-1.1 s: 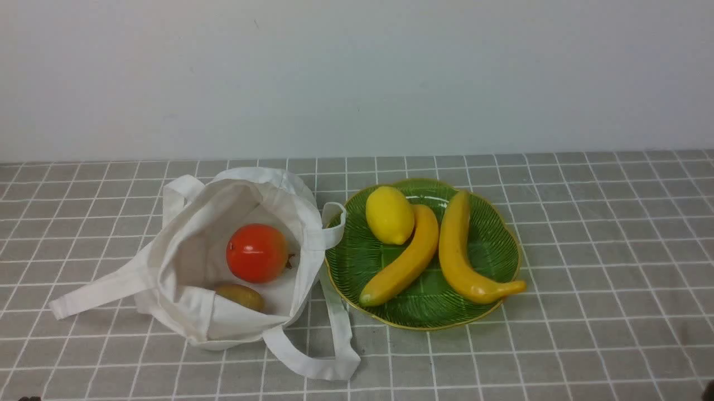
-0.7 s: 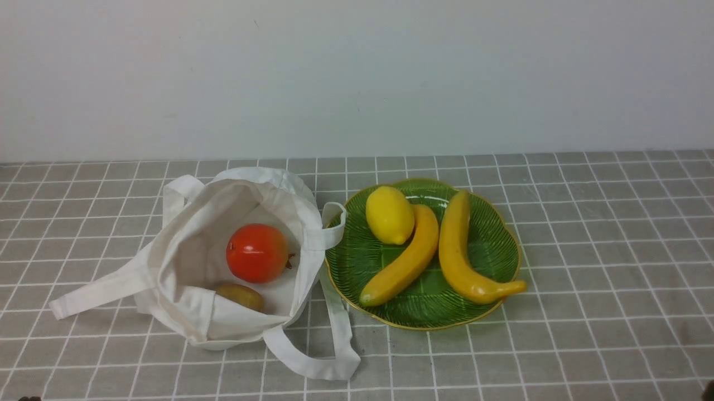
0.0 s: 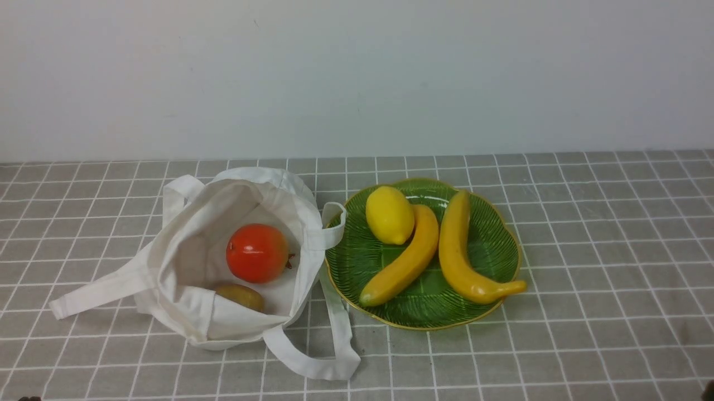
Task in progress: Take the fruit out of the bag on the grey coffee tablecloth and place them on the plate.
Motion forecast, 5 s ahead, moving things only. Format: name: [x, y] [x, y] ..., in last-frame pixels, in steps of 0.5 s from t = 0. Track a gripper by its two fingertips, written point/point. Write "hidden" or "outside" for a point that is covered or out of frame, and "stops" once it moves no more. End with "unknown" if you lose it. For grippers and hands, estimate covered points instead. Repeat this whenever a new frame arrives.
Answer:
red pomegranate: [258, 253] [258, 253] [258, 253] [258, 253] [258, 253] [258, 253] [262, 252] [262, 247] [233, 260] [330, 254] [409, 239]
robot's left gripper: outside outside [102, 384]/[102, 384] [147, 323]/[147, 323] [192, 328]/[192, 328] [238, 253]/[265, 261] [237, 239]/[288, 257] [238, 242]/[281, 262] [200, 247]/[251, 269] [285, 255]/[342, 259] [386, 239]/[430, 242]

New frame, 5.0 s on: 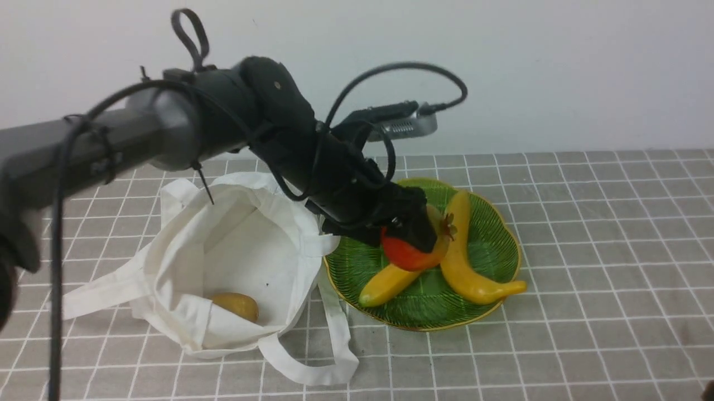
red pomegranate: [414, 238] [427, 268] [425, 282] stops
robot's left gripper: [386, 241]/[429, 245] [379, 244]/[426, 252] [312, 137]/[313, 137] [188, 234]/[188, 234] [118, 320]/[118, 320] [120, 364]/[120, 364] [44, 365]/[44, 365] outside outside stops

